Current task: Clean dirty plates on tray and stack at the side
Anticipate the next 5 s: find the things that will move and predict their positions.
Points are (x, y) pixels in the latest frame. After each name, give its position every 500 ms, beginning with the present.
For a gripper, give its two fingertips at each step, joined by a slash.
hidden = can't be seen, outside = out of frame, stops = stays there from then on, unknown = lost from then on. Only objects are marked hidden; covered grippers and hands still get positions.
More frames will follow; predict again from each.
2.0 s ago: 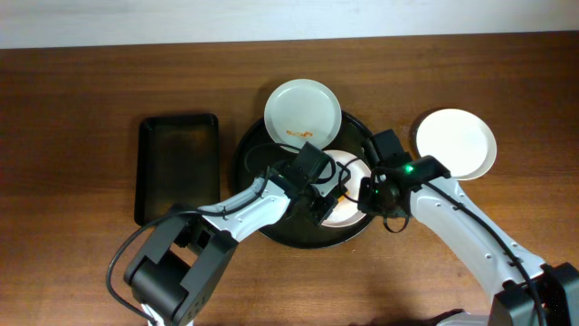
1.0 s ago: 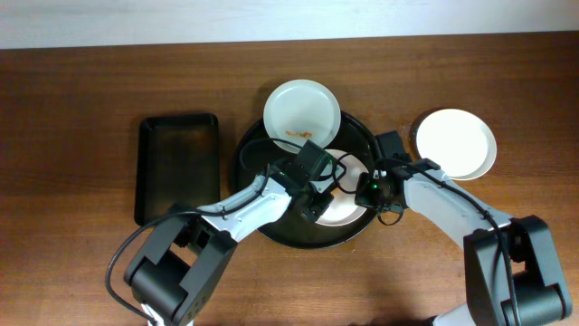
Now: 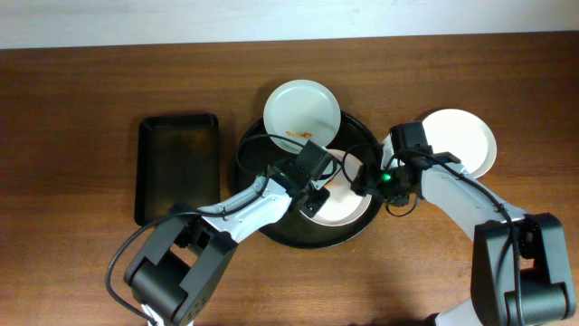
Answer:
pale pink plate: (334, 187) (334, 187) (333, 187) (333, 187) (332, 187) (328, 190) (321, 190) (348, 173) (347, 182) (343, 173) (334, 160)
yellow and green sponge: (321, 190) (321, 190) hidden hidden hidden hidden hidden (207, 143) (196, 143) (187, 142) (211, 145)
robot's left gripper: (313, 193)/(313, 193) (313, 192)/(313, 193) (305, 180)/(305, 180) (310, 163)/(310, 163) (288, 107)/(288, 107) (226, 137)/(226, 138) (204, 145)/(205, 145) (202, 154)/(203, 154) (184, 154)/(184, 154) stops
robot's right gripper: (354, 189)/(376, 195) (369, 196)/(369, 196) (369, 196)/(369, 196) (369, 196)/(369, 196) (370, 197)/(370, 197) (359, 201)/(371, 202) (360, 199)/(360, 199) (379, 153)/(379, 152) (361, 151)/(361, 150) (348, 147)/(348, 147) (375, 146)/(375, 146)

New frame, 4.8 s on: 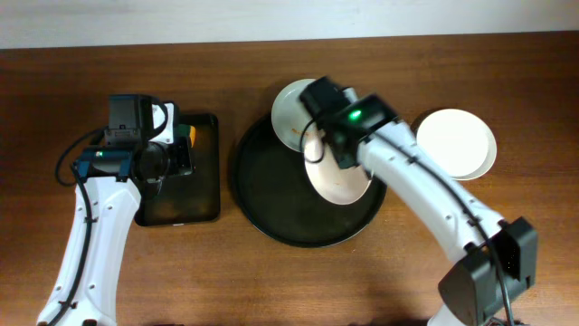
pale pink plate: (338, 163) (327, 156) (335, 142) (338, 140) (339, 146) (335, 190) (333, 190) (348, 160) (344, 155) (362, 144) (443, 137)
yellow and green sponge: (187, 142) (247, 150) (315, 155) (327, 166) (315, 174) (299, 179) (293, 179) (293, 179) (303, 201) (289, 201) (239, 173)
robot's left gripper: (186, 155)/(186, 155) (237, 157)/(237, 157) (320, 161)/(320, 161) (328, 170)/(328, 170) (313, 178)/(313, 178) (296, 185)/(296, 185) (289, 187)/(289, 187) (287, 188)/(288, 188) (303, 205)/(304, 205) (284, 200)/(284, 200) (231, 172)/(231, 172)
robot's right gripper: (366, 144)/(366, 143) (362, 148)/(362, 148) (377, 129)/(377, 129) (378, 129)/(378, 129) (383, 126)/(383, 126) (371, 157)/(396, 151) (364, 194)/(371, 194) (388, 149)/(388, 149) (373, 146)/(374, 146) (385, 131)/(385, 131) (467, 140)/(467, 140)

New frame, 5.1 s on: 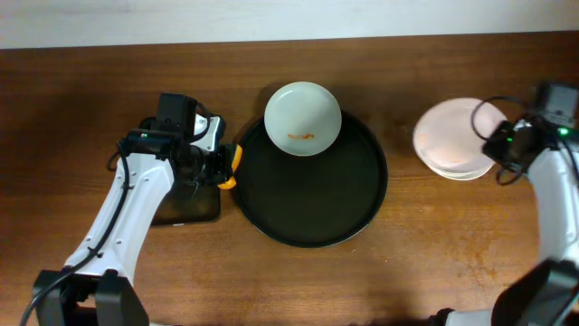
pale green plate: (303, 119) (303, 119) (302, 120) (299, 125) (314, 132) stops
yellow and green sponge: (229, 168) (229, 173) (235, 196) stops
robot's left gripper: (231, 172)/(231, 172) (227, 173)/(229, 172) (220, 174)/(231, 173) (217, 174)/(228, 173) (226, 181)/(246, 182) (227, 184)/(247, 185) (231, 182)/(249, 183) (242, 180)/(249, 181) (232, 176)/(249, 178) (243, 176)/(243, 176) (227, 195)/(238, 196)
robot's right gripper: (500, 152)/(500, 153) (461, 133)/(489, 144) (318, 100)/(343, 75) (320, 95)/(320, 95) (368, 133)/(370, 132) (363, 143)/(379, 137) stops

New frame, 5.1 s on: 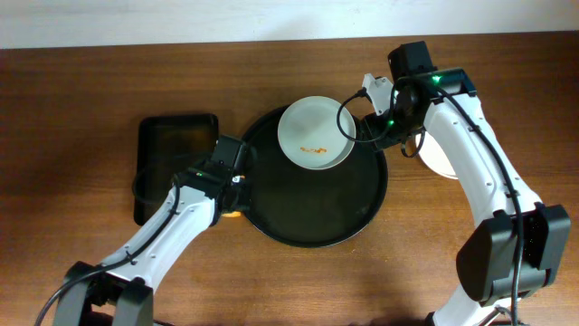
pale green plate: (317, 133) (317, 133) (317, 133) (317, 133) (310, 142) (299, 157) (314, 162) (342, 165) (370, 168) stops
yellow and green sponge: (233, 197) (235, 197) (227, 175) (211, 170) (204, 177) stops
robot's left gripper: (226, 194)/(238, 195) (227, 200)/(236, 200) (234, 194)/(234, 194) (198, 180)/(198, 180) (186, 181)/(205, 179) (183, 184)/(207, 181) stops
robot's right gripper: (362, 143)/(378, 136) (362, 143)/(379, 137) (362, 143)/(378, 136) (348, 123)/(375, 113) (326, 109)/(339, 101) (330, 122)/(346, 112) (306, 141)/(318, 127) (348, 148)/(349, 148) (410, 176)/(418, 177) (389, 182)/(406, 185) (393, 177)/(407, 181)

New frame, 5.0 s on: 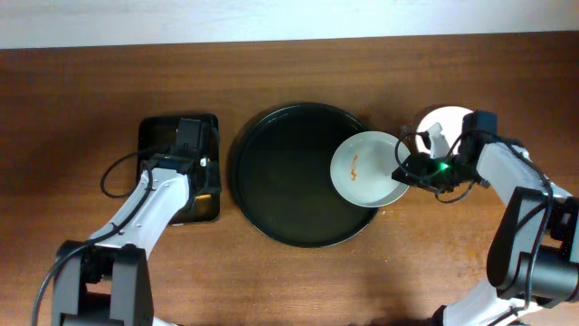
pale green plate: (371, 169) (362, 168) (359, 168) (339, 165) (337, 163) (333, 160) (332, 162) (333, 160) (332, 158) (328, 158) (326, 159)
yellow and green sponge: (204, 179) (204, 179) (204, 179) (202, 178) (200, 180) (196, 187) (195, 188) (192, 190) (191, 184) (191, 173) (201, 166)
robot's left gripper: (187, 183)/(212, 180) (187, 183)/(212, 180) (188, 182)/(213, 179) (187, 188)/(216, 184) (200, 197)/(200, 197) (178, 184)/(208, 180) (179, 182)/(208, 178) (184, 168)/(184, 168) (181, 191)/(208, 187) (185, 169)/(185, 169) (195, 163)/(195, 163)
robot's right gripper: (393, 177)/(407, 181) (388, 178)/(395, 180) (398, 150)/(398, 150) (374, 152)/(374, 152) (373, 151)/(373, 151) (368, 149)/(368, 149) (369, 150)/(369, 150) (372, 147)/(372, 147) (370, 148)/(371, 148) (368, 145)/(368, 145) (365, 152)/(365, 152)

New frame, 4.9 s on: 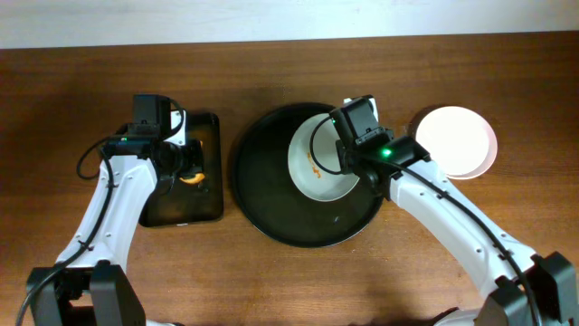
pale green plate: (326, 158) (327, 167) (328, 176) (330, 183) (331, 184) (331, 184) (331, 184) (331, 184) (331, 183) stops
yellow and green sponge: (192, 164) (236, 173) (280, 181) (317, 189) (323, 193) (324, 194) (320, 192) (319, 189) hidden hidden hidden
robot's left gripper: (194, 162)/(194, 162) (269, 142)/(269, 142) (322, 172)/(322, 172) (321, 193)/(321, 193) (325, 192)/(326, 192) (307, 197)/(323, 202) (310, 199)/(310, 199) (312, 187)/(312, 187) (309, 171)/(309, 171) (319, 153)/(319, 153) (241, 84)/(241, 84)
robot's right gripper: (362, 145)/(363, 145) (368, 170)/(369, 170) (368, 187)/(369, 187) (367, 185)/(367, 185) (367, 186)/(368, 186) (368, 186)/(368, 186) (368, 186)/(368, 186) (368, 186)/(368, 186) (368, 186)/(368, 186) (368, 186)/(368, 186) (358, 187)/(372, 187)

